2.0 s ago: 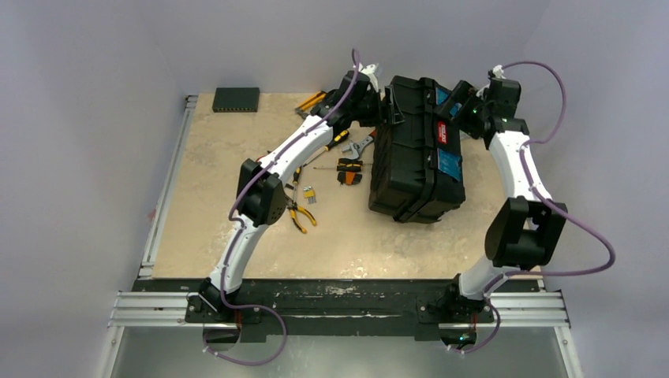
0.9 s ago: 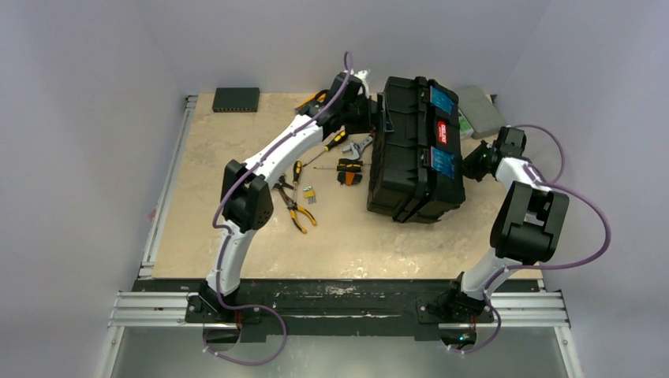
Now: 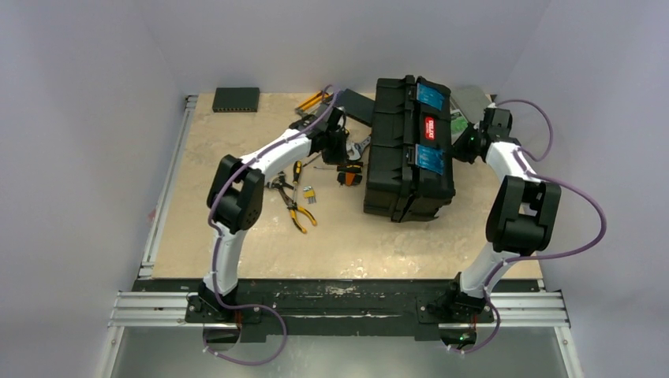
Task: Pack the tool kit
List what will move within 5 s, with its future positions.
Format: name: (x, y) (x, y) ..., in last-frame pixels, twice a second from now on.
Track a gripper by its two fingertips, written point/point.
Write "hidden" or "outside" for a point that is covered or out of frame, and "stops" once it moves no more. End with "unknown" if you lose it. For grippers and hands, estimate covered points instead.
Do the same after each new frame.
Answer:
black toolbox: (410, 148) (406, 148) (425, 147) (419, 148) (410, 149) (398, 148) (384, 146) (369, 145) stops
left gripper: (349, 163)/(347, 146) (362, 182)/(364, 161) (384, 187)/(386, 163) (381, 196)/(379, 170) (379, 167)/(366, 134) (367, 162)/(352, 127) (347, 175)/(336, 144) (327, 188)/(321, 160) (320, 180)/(308, 151) (318, 166)/(300, 134) (339, 147)/(316, 114)
right gripper: (452, 152)/(469, 126) (448, 150)/(465, 123) (464, 137)/(484, 109) (456, 135)/(478, 106) (448, 134)/(471, 105) (427, 133)/(448, 103) (398, 131)/(413, 102) (368, 130)/(377, 100) (381, 123)/(388, 95) (405, 132)/(410, 99) (400, 137)/(415, 104)

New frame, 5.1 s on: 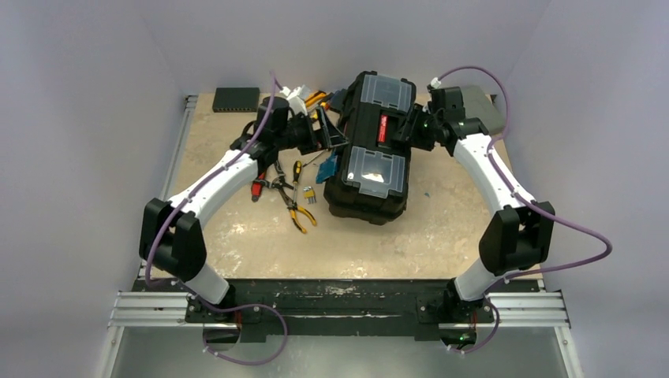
black toolbox: (370, 147) (385, 146) (393, 148) (387, 148) (376, 149) (376, 149) (376, 149) (379, 149) (387, 149) (395, 149) (403, 152)
left gripper: (347, 142)/(323, 109) (383, 144)/(361, 106) (396, 154)/(378, 112) (380, 158)/(365, 119) (348, 165)/(330, 127) (320, 193)/(302, 161) (318, 203)/(304, 172) (329, 207)/(318, 176) (348, 213)/(338, 182) (367, 219)/(359, 188) (379, 221)/(371, 188)
right gripper: (395, 138)/(414, 105) (416, 142)/(444, 113) (433, 147)/(463, 118) (439, 141)/(471, 112) (437, 143)/(469, 113) (428, 172)/(458, 145) (422, 192)/(452, 169) (422, 200)/(452, 178) (432, 192)/(462, 170) (441, 184)/(473, 162) (444, 183)/(476, 159)

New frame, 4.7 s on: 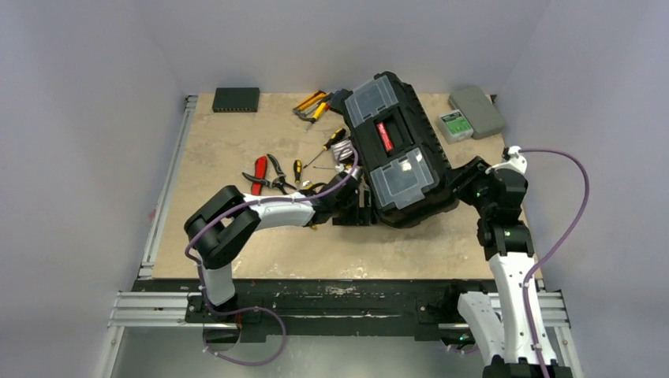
black toolbox: (399, 149) (406, 154) (411, 158) (412, 158) (413, 157) (414, 156) (416, 155) (417, 153) (413, 152) (407, 155) (407, 155)
left gripper: (375, 222)/(369, 191) (382, 219)/(372, 186) (382, 214)/(369, 180) (362, 198)/(348, 165) (378, 165)/(367, 130) (382, 156)/(369, 120) (384, 152)/(369, 117) (380, 159)/(362, 125) (380, 161)/(355, 128) (380, 157)/(353, 125) (372, 153)/(349, 119)
right gripper: (445, 181)/(478, 158) (444, 185)/(474, 161) (442, 187)/(471, 161) (442, 177)/(469, 150) (437, 158)/(458, 127) (436, 150)/(459, 120) (436, 144)/(465, 117) (439, 140)/(475, 118) (437, 137)/(478, 119) (433, 139)/(472, 118) (431, 145)/(452, 113)

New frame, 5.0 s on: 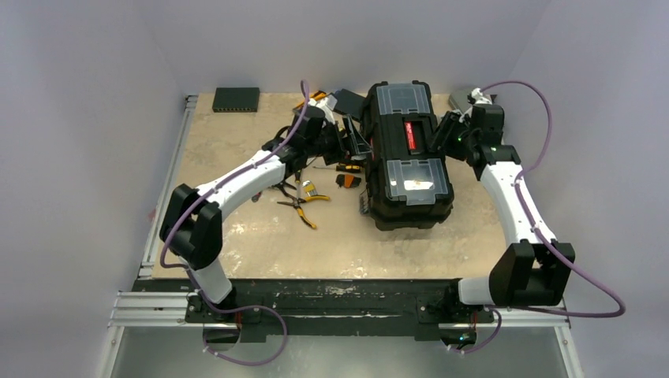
black toolbox: (408, 155) (398, 160) (392, 168) stops
left gripper: (371, 151)/(349, 117) (388, 145)/(367, 108) (427, 152)/(411, 112) (434, 152)/(423, 113) (439, 154)/(429, 116) (424, 151)/(411, 112) (409, 147)/(392, 108) (393, 144)/(372, 105) (370, 146)/(351, 108) (377, 155)/(361, 117) (401, 163)/(389, 125)
right gripper: (431, 145)/(450, 113) (422, 159)/(438, 126) (432, 177)/(458, 146) (455, 179)/(491, 151) (459, 183)/(496, 157) (444, 176)/(476, 147) (430, 169)/(455, 136) (417, 164)/(437, 128) (414, 169)/(435, 135) (412, 178)/(435, 148) (410, 190)/(436, 162)

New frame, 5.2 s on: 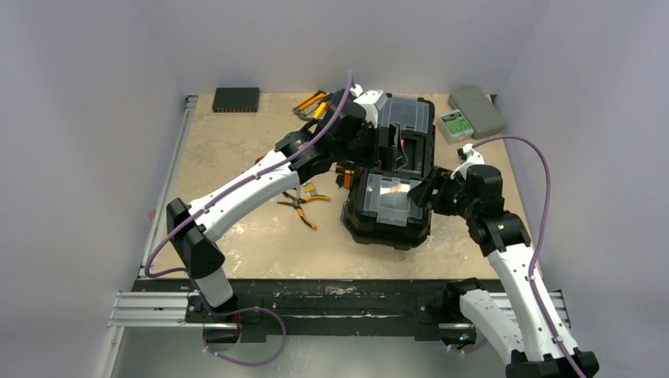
black toolbox: (391, 170) (391, 170) (391, 170) (387, 183) (387, 189) stops
left gripper: (408, 164)/(397, 125) (402, 160)/(394, 123) (391, 163)/(384, 126) (395, 163)/(387, 126) (410, 175)/(405, 139) (420, 179)/(414, 142) (427, 178)/(422, 142) (433, 184)/(431, 147) (439, 181)/(437, 142) (436, 174)/(422, 134) (436, 180)/(428, 140)
right gripper: (409, 195)/(436, 167) (411, 172)/(436, 139) (409, 170)/(429, 139) (404, 185)/(431, 159) (425, 205)/(454, 176) (439, 209)/(471, 185) (446, 214)/(479, 189) (448, 214)/(481, 189) (444, 212)/(478, 188) (435, 207)/(469, 185) (433, 201)/(472, 184)

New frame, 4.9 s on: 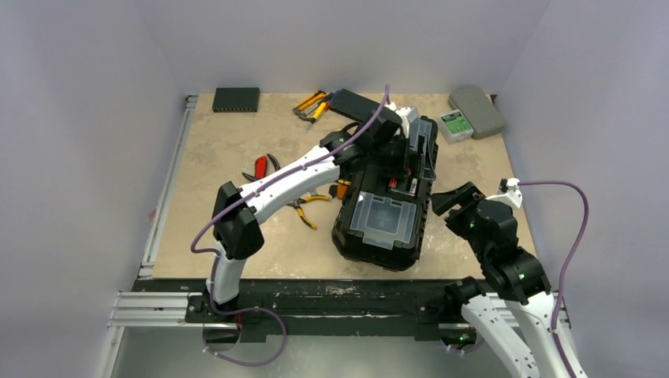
black toolbox: (387, 189) (390, 189) (396, 189) (398, 188) (400, 188) (400, 188) (395, 172) (387, 164) (394, 159) (399, 157) (399, 157)
left gripper: (435, 179)/(425, 139) (444, 181)/(436, 139) (447, 172)/(430, 129) (442, 163)/(416, 121) (437, 162)/(409, 119) (431, 165)/(405, 120) (371, 154)/(348, 112) (355, 168)/(337, 129) (351, 171)/(335, 132) (347, 176)/(333, 138) (352, 190)/(349, 156)
right gripper: (432, 200)/(469, 183) (446, 203)/(489, 193) (447, 201)/(492, 193) (427, 193)/(468, 178) (414, 187)/(452, 168) (408, 183)/(442, 160) (406, 163)/(436, 134) (397, 152)/(428, 123) (415, 147)/(457, 129) (428, 144)/(477, 133) (430, 144)/(480, 134)

